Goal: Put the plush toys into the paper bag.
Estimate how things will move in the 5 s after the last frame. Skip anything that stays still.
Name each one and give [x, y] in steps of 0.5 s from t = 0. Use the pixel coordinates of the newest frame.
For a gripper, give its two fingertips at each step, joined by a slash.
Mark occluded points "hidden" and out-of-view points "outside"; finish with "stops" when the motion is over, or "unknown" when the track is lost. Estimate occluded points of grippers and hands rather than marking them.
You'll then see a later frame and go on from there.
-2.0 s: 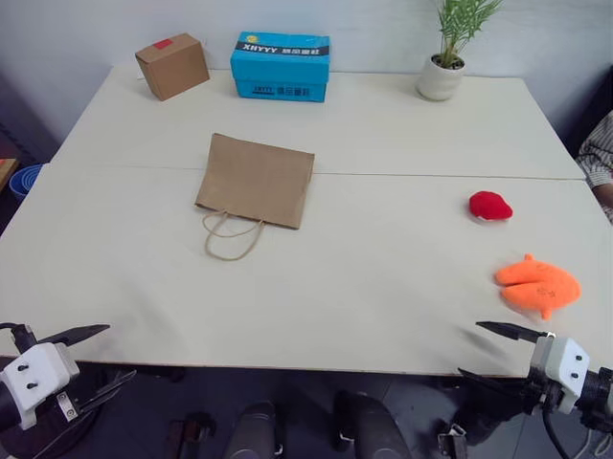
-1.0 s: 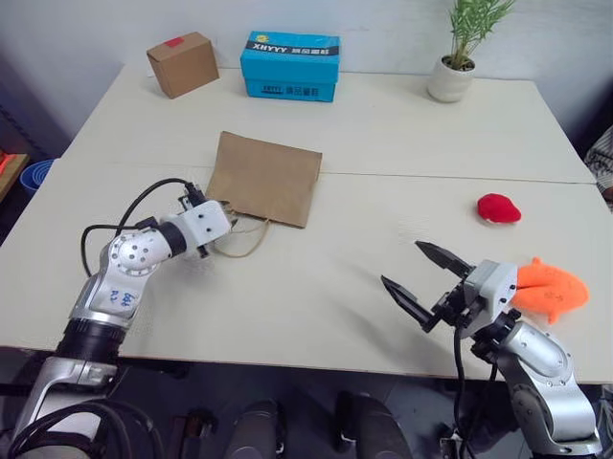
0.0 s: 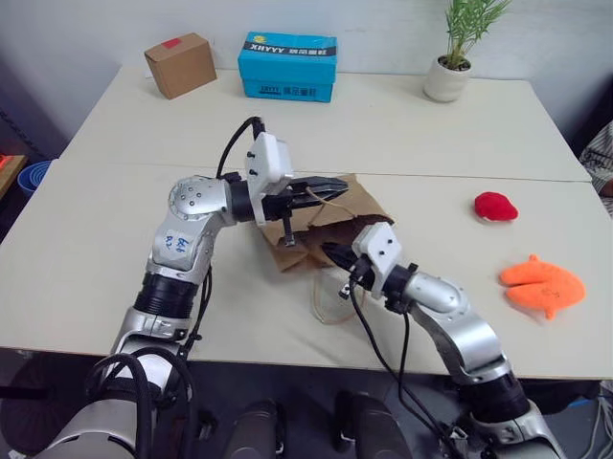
brown paper bag: [321, 223] [312, 226] [314, 215] [325, 227] [331, 228] [330, 231] [322, 232] [315, 241] [310, 240] [310, 244] [311, 249]
orange plush toy: [541, 286] [541, 286] [541, 286] [541, 286] [542, 286] [541, 282] [507, 269] [392, 258] [322, 245] [325, 251] [329, 257]
left gripper: [347, 183]/[348, 187] [363, 130]/[365, 135] [354, 96]/[356, 100] [361, 139]/[363, 143] [355, 142]/[357, 146] [363, 153]/[365, 158] [360, 157]/[362, 162] [375, 164]/[377, 169] [380, 167]/[382, 172] [372, 168]/[373, 173] [363, 170]/[364, 175]
right gripper: [323, 244]/[321, 248] [318, 249]/[316, 252] [329, 253]/[328, 257] [424, 291]/[399, 303] [604, 339]/[548, 355] [573, 280]/[536, 300] [519, 267]/[509, 281] [396, 245]/[391, 264] [339, 228]/[332, 248] [434, 239]/[407, 258] [529, 251]/[482, 269]

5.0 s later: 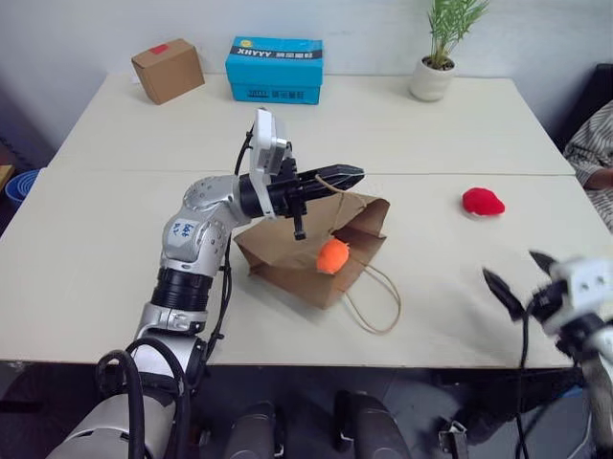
brown paper bag: [311, 249] [321, 246] [321, 246] [316, 244] [302, 237] [303, 235] [305, 237] [306, 238] [368, 236] [393, 235] [393, 235]
orange plush toy: [329, 257] [337, 255] [337, 255] [331, 254] [315, 250] [314, 250] [310, 250] [306, 250] hidden hidden hidden
red plush toy: [492, 207] [492, 207] [467, 211] [368, 236] [336, 230] [337, 230] [335, 229] [334, 229] [375, 229] hidden hidden
left gripper: [363, 170]/[364, 175] [357, 170]/[359, 175] [358, 169]/[360, 173] [365, 171]/[367, 176] [368, 174]/[369, 179] [364, 172]/[366, 176] [361, 168]/[362, 173] [357, 164]/[359, 169] [369, 145]/[370, 150] [351, 164]/[354, 188] [302, 198]/[306, 231]
right gripper: [529, 251]/[482, 269] [485, 188]/[464, 206] [466, 200]/[456, 216] [367, 228]/[360, 237] [330, 221]/[322, 230] [336, 230]/[329, 239] [348, 252]/[343, 258] [359, 273]/[357, 276] [419, 222]/[417, 226] [440, 219]/[438, 223] [519, 230]/[507, 233]

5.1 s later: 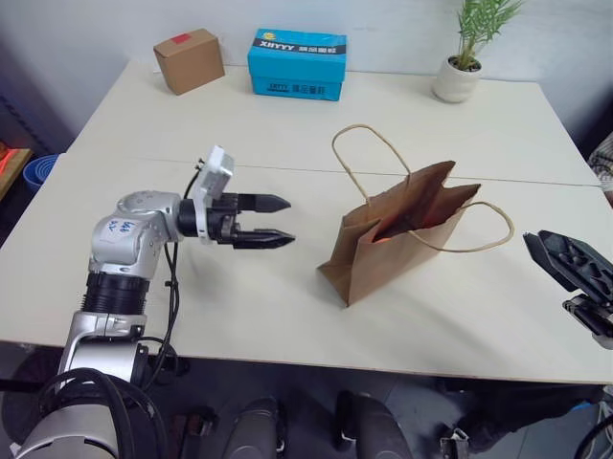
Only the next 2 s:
brown paper bag: [393, 235] [393, 235] [384, 244] [373, 255] [366, 262]
left gripper: [291, 205]/[296, 238] [338, 217]/[353, 258] [336, 226]/[349, 256] [328, 238]/[336, 254] [323, 244]/[328, 252]
right gripper: [539, 231]/[524, 234] [434, 307]/[425, 319] [480, 297]/[460, 320] [541, 287]/[506, 327] [574, 283]/[530, 334]

